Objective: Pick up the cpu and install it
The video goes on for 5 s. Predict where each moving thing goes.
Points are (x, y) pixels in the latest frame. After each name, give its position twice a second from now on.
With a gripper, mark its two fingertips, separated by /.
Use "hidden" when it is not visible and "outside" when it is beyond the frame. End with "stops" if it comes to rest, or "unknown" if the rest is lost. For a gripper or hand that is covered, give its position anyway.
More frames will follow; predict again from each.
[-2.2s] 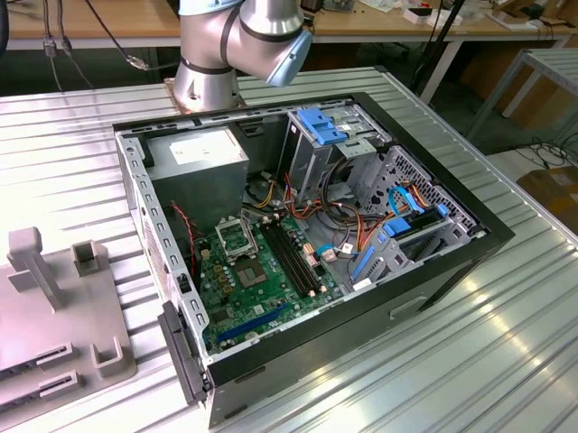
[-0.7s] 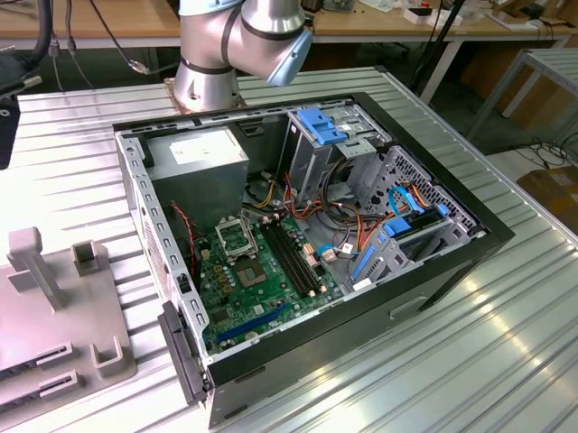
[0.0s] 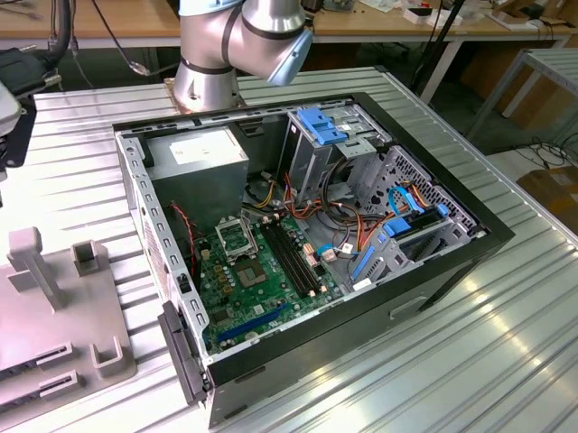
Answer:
square silver CPU: hidden hidden (2, 201) (8, 200) (13, 198) (23, 196) (35, 194) (50, 191) (61, 189) (72, 188) (85, 186)
gripper: outside (5, 197)/outside (18, 195)/outside (28, 193)/outside (36, 193)/outside (46, 191)/outside (61, 189)/(13, 197) (74, 187)/(26, 195) (84, 185)/(38, 193) (97, 183)/(52, 191) (108, 181)/(64, 189)

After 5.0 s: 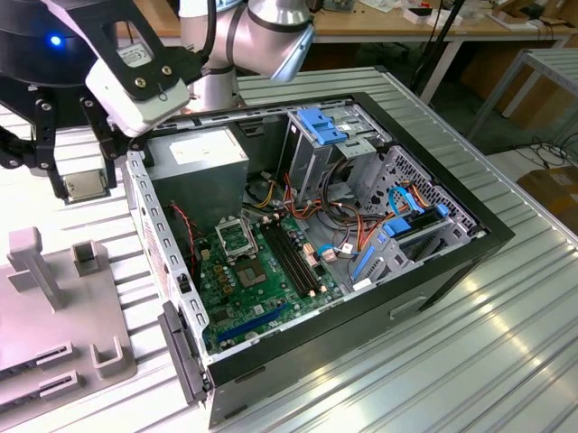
square silver CPU: (85, 186) (93, 185) (98, 184) (99, 183) (99, 183) (102, 183) (106, 182) (118, 181) (133, 178) (144, 176) (154, 175)
gripper: (108, 181)/(64, 189) (117, 179)/(75, 187) (119, 179)/(77, 186) (120, 179)/(78, 186) (121, 179)/(78, 186) (121, 179)/(79, 186) (127, 178)/(85, 185) (139, 176)/(98, 183) (152, 174)/(113, 181) (164, 172)/(126, 179) (172, 171)/(135, 177)

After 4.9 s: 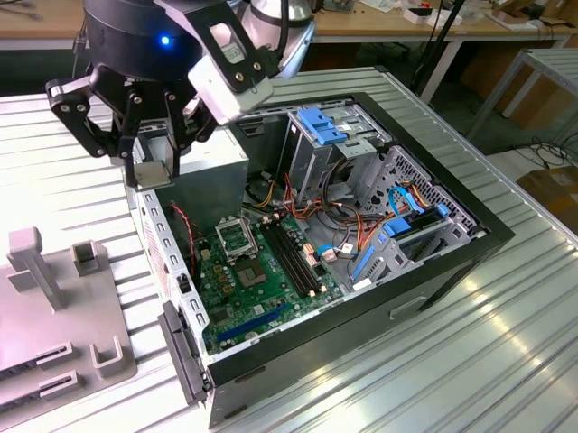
square silver CPU: (152, 175) (161, 174) (170, 173) (180, 172) (187, 171) (192, 171) (197, 171) (217, 170) (229, 167) (237, 167) (242, 166)
gripper: (170, 171)/(133, 178) (179, 170)/(143, 176) (186, 169)/(150, 175) (196, 167)/(161, 174) (204, 168)/(170, 174) (209, 168)/(176, 174) (214, 168)/(182, 174) (228, 166)/(196, 173) (242, 165)/(212, 171) (252, 163)/(223, 169) (255, 163)/(226, 169)

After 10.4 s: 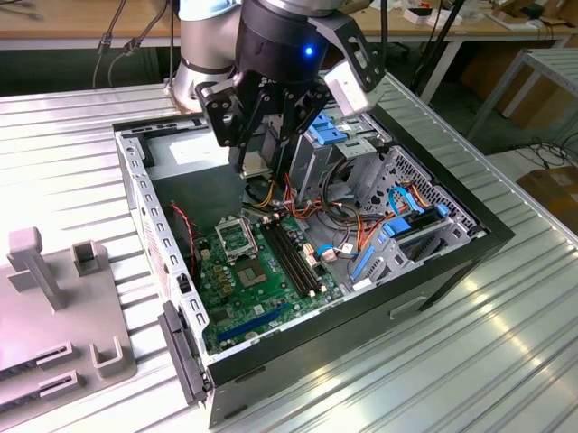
square silver CPU: (254, 163) (254, 164) (255, 164) (256, 167) (257, 172) (259, 176) (259, 178) (260, 180) stops
gripper: (265, 161)/(237, 166) (266, 161)/(237, 166) (266, 161)/(237, 167) (267, 164)/(239, 170) (269, 169)/(241, 175) (270, 172)/(242, 178) (271, 174)/(242, 180) (271, 175)/(243, 182) stops

